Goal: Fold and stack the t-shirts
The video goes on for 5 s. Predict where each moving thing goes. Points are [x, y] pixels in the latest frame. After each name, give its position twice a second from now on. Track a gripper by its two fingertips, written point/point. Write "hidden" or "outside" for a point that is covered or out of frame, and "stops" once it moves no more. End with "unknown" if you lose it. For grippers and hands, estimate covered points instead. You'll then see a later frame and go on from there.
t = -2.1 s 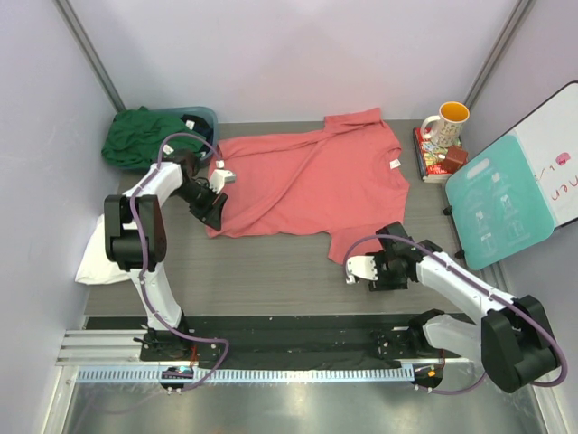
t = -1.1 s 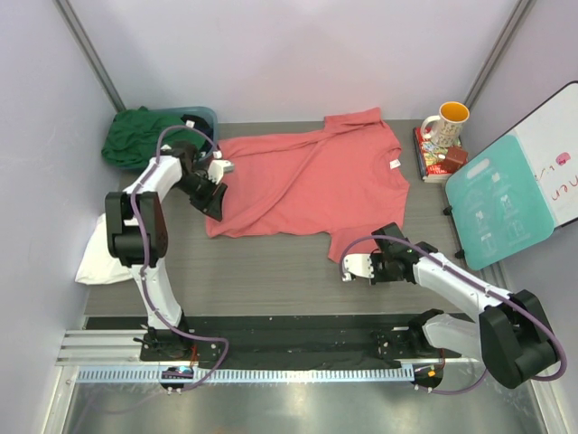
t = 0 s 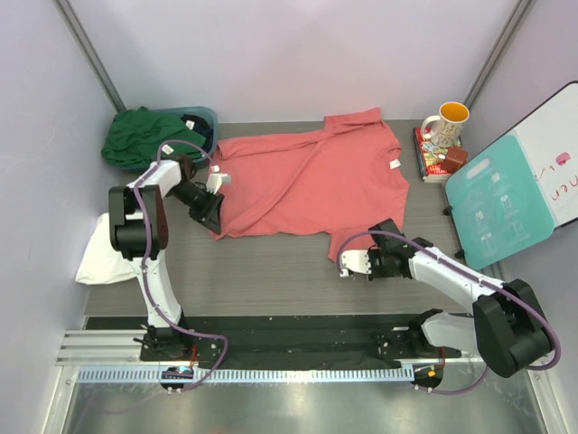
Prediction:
robot's left gripper: [217, 231]/[221, 233] [221, 230]/[221, 230] [205, 217]/[205, 217] [196, 226]/[197, 227] [190, 207]/[199, 218] [210, 216]/[211, 232] [212, 218]/[209, 233] [207, 221]/[205, 235] [208, 227]/[205, 240] [207, 234]/[207, 235] [204, 197]/[204, 197]
robot's right gripper: [385, 266]/[385, 266] [384, 264]/[384, 264] [384, 264]/[384, 264] [384, 263]/[384, 263] [384, 263]/[384, 263] [384, 263]/[384, 263] [384, 264]/[384, 264] [383, 264]/[383, 264] [382, 261]/[382, 261] [382, 261]/[382, 261] [383, 240]/[383, 240]

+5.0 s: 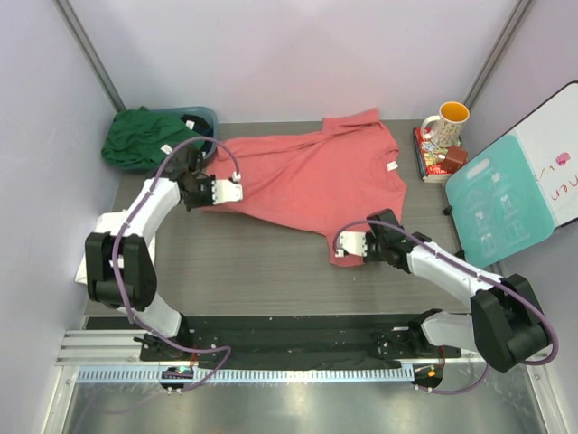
coral red t-shirt: [316, 180] [316, 162] [312, 123] [314, 121] [311, 113] [314, 96] [339, 60] [316, 172] [312, 200] [312, 202] [316, 151]
robot's left gripper: [205, 201]/[205, 201] [201, 154]/[201, 155] [190, 100]/[190, 100] [161, 78]/[161, 78] outside outside [164, 35]/[164, 35] [211, 193]/[211, 193] [211, 233]/[211, 233] [205, 257]/[205, 257] [198, 95]/[198, 95]
robot's right gripper: [383, 245]/[383, 245] [404, 148]/[404, 148] [440, 64]/[440, 64] [505, 11]/[505, 11] outside outside outside [425, 196]/[425, 196] [412, 244]/[412, 244] [412, 251]/[412, 251] [471, 116]/[471, 116]

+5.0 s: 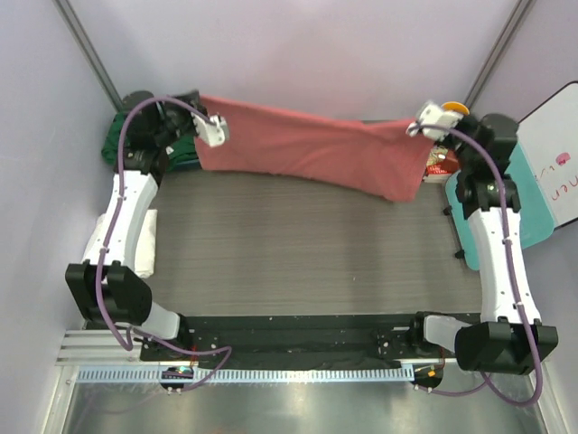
coral red t-shirt: [316, 148] [370, 89] [361, 136] [346, 100] [349, 80] [342, 117] [316, 192] [316, 194] stops
robot's left gripper: [198, 94]/[198, 94] [179, 21]/[180, 21] [165, 7]/[165, 7] outside [197, 9]/[197, 9] [217, 121]/[217, 121] [224, 208]/[224, 208] [218, 233]/[218, 233] [212, 252]/[212, 252] [211, 259]/[211, 259] [212, 258]/[212, 258]
robot's right gripper: [471, 115]/[471, 115] outside outside [555, 1]/[555, 1] outside [474, 109]/[474, 109] [425, 199]/[425, 199] [419, 221]/[419, 221] [414, 194]/[414, 194] [408, 185]/[408, 185] [401, 185]/[401, 185]

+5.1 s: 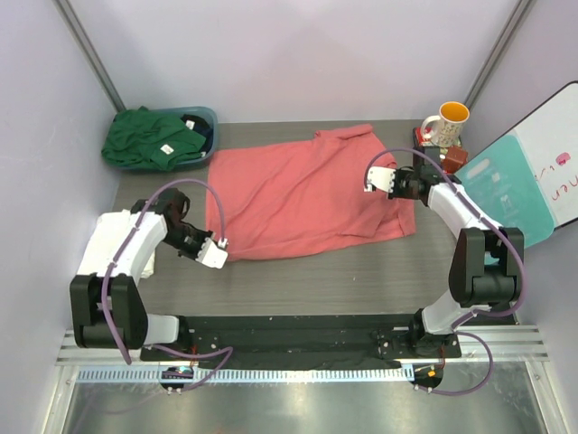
robot's left gripper: [212, 254]/[212, 254] [212, 233]/[212, 233] [211, 230]/[211, 230] [209, 228]/[209, 228] [209, 228]/[209, 228] [208, 226]/[208, 226] [209, 217]/[199, 236] [211, 201]/[204, 221] [224, 231]/[224, 231] [225, 240]/[225, 240] [221, 243]/[221, 243]
robot's right gripper: [401, 185]/[401, 185] [402, 183]/[402, 183] [399, 176]/[399, 176] [398, 166]/[398, 166] [387, 162]/[387, 162] [389, 154]/[389, 154] [385, 161]/[394, 138] [395, 159]/[395, 159] [391, 209]/[396, 201] [391, 209]/[393, 207] [396, 227]/[397, 225]

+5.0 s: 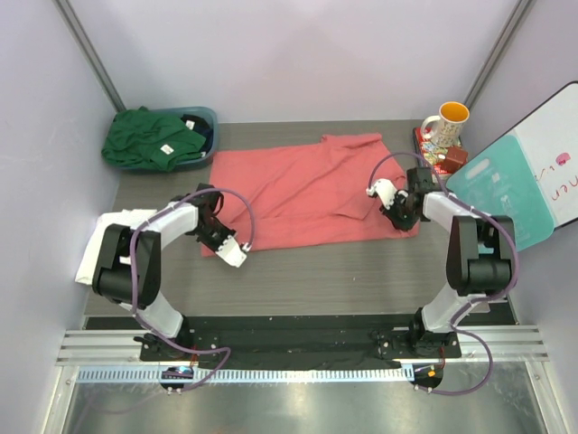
coral red t-shirt: [311, 195] [303, 212] [303, 212] [303, 212] [303, 211] [304, 210] [306, 211] [310, 213] stops
robot's left gripper: [221, 243]/[221, 243] [215, 267]/[213, 268] [231, 189]/[231, 189] [224, 174]/[224, 174] [216, 186]/[216, 186] [210, 186]/[210, 186] [208, 185]/[208, 185] [213, 179]/[211, 189] [223, 197]/[223, 197] [224, 227]/[224, 227] [215, 226]/[215, 226]
robot's right gripper: [396, 227]/[397, 225] [402, 255]/[404, 251] [388, 218]/[389, 217] [374, 219]/[374, 219] [369, 227]/[369, 227] [371, 228]/[371, 228] [376, 236]/[376, 236] [380, 238]/[380, 238] stops

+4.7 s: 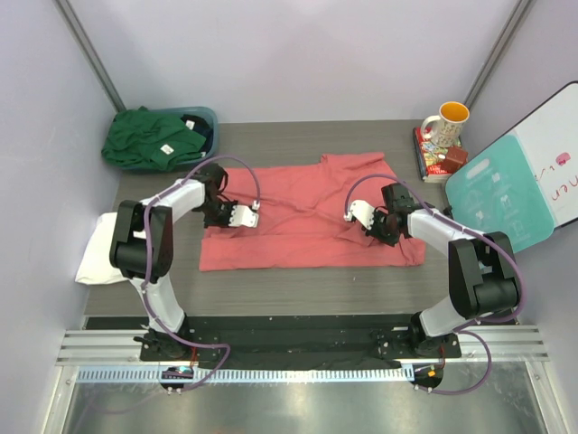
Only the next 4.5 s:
robot's left gripper: [223, 227]/[223, 227] [211, 225]/[211, 225] [198, 210]/[197, 213] [219, 193]/[214, 216] [222, 234]/[222, 235] [223, 245]/[223, 245] [228, 253]/[228, 253] [225, 259]/[225, 259] [228, 251]/[228, 252] [233, 206]/[233, 207]
robot's right gripper: [381, 239]/[381, 239] [382, 240]/[382, 240] [383, 240]/[383, 240] [383, 238]/[389, 221] [386, 201]/[386, 201] [359, 165]/[359, 165] [339, 174]/[339, 174] [338, 163]/[338, 163] [335, 170]/[343, 159] [356, 181]/[357, 180]

